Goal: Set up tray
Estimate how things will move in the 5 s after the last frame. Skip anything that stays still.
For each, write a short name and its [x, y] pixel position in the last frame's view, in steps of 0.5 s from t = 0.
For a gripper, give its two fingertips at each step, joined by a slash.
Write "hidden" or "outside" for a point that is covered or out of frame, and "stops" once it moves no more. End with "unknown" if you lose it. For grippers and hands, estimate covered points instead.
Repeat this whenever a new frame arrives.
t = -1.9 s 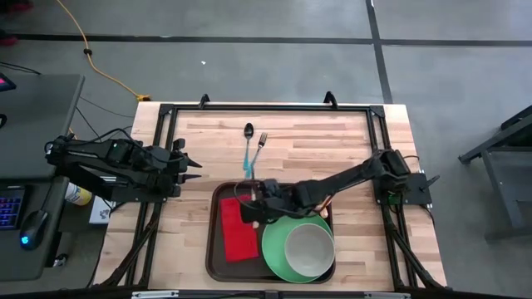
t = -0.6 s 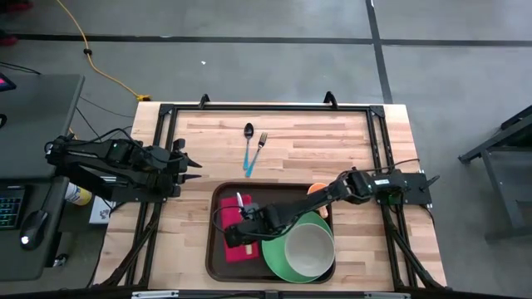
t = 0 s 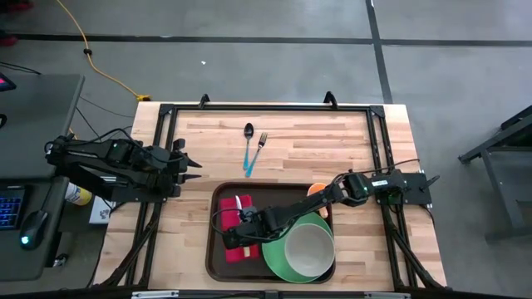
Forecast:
robot's right gripper: [242, 240]/[244, 239] [246, 240]/[247, 240] [244, 240]/[250, 239] [239, 228]/[245, 226] [242, 166]/[248, 164] [253, 145]/[259, 144] [248, 156]/[256, 156] [250, 147]/[257, 147] [253, 149]/[260, 149] [252, 151]/[258, 151] [253, 152]/[255, 152]

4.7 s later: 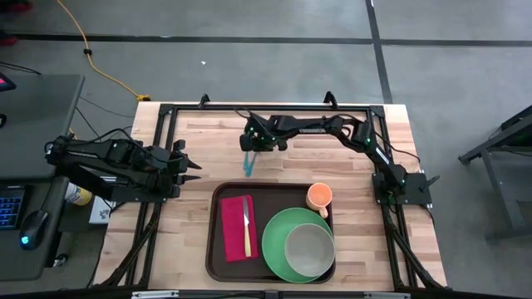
fork with blue handle: [256, 154] [256, 154] [257, 154] [260, 155] [259, 159] [248, 191] [240, 216] [239, 224] [237, 232] stops
robot's right gripper: [253, 152]/[256, 152] [252, 152]/[255, 152] [253, 153]/[253, 153] [257, 155]/[257, 155] [256, 152]/[256, 152] [239, 185]/[239, 185] [236, 211]/[236, 211] [233, 220]/[233, 220] [233, 225]/[233, 225] stops

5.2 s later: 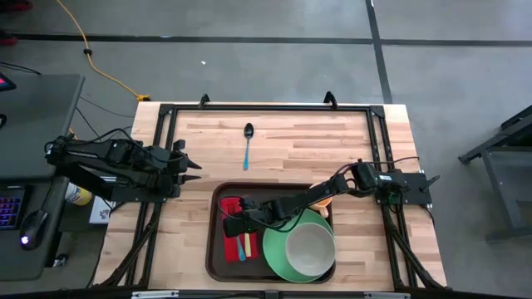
robot's left gripper: [201, 168]/[200, 178] [201, 168]/[200, 178] [200, 169]/[199, 178] [200, 169]/[199, 178] [200, 170]/[199, 179] [201, 169]/[200, 179] [203, 157]/[203, 167] [207, 161]/[206, 171] [195, 160]/[193, 170] [194, 155]/[194, 166] [214, 142]/[218, 150]
robot's right gripper: [233, 227]/[233, 227] [230, 227]/[230, 227] [234, 224]/[234, 224] [234, 223]/[236, 223] [229, 196]/[234, 194] [235, 157]/[240, 155] [245, 133]/[250, 130] [242, 137]/[250, 134] [243, 137]/[252, 135] [253, 125]/[261, 123] [309, 94]/[311, 94]

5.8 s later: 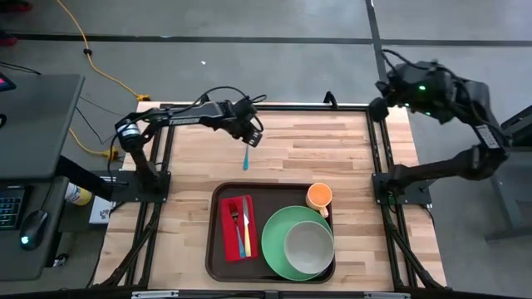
robot's left gripper: [246, 136]/[252, 139] [242, 138]/[249, 140] [241, 144]/[248, 146] [246, 142]/[253, 143] [248, 137]/[255, 139] [238, 136]/[245, 139] [242, 141]/[249, 144] [244, 143]/[251, 145] [247, 147]/[255, 149] [248, 147]/[254, 149] [252, 148]/[252, 148]
robot's right gripper: [376, 86]/[376, 86] [389, 87]/[389, 87] [397, 89]/[397, 89] [404, 89]/[404, 89] [401, 102]/[401, 102] [404, 95]/[404, 95] stops

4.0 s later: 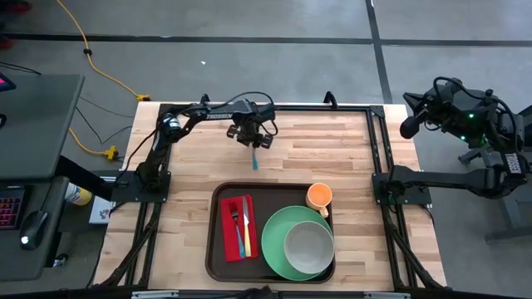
spoon with blue handle: [254, 146] [252, 146] [253, 145] [241, 138] [233, 143] [229, 168] [225, 194] [235, 212] [234, 213] [224, 215] [227, 225]
robot's left gripper: [247, 147]/[255, 149] [248, 147]/[254, 149] [252, 148]/[252, 148] [251, 139]/[251, 139] [229, 137]/[229, 137] [229, 162]/[229, 162] [223, 193]/[223, 193] [234, 216]/[234, 216] [234, 208]/[234, 208] [226, 209]/[226, 209] [228, 221]/[228, 221]
robot's right gripper: [403, 95]/[403, 95] [402, 96]/[402, 96] [402, 96]/[402, 96] [402, 96]/[402, 96] [402, 96]/[402, 96] [402, 96]/[402, 96] [398, 100]/[398, 100] [393, 107]/[393, 107] [398, 114]/[398, 114] stops

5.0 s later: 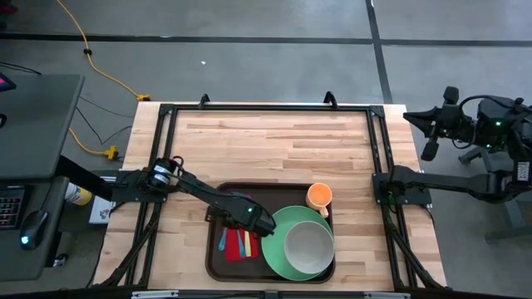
robot's left gripper: [228, 221]/[228, 221] [233, 224]/[233, 224] [237, 220]/[237, 220] [228, 220]/[228, 220] [229, 223]/[229, 223] [231, 228]/[231, 228] [232, 228]/[235, 228] [227, 223]/[231, 223] [237, 207]/[241, 208] [248, 199]/[251, 199] [244, 198]/[246, 199]

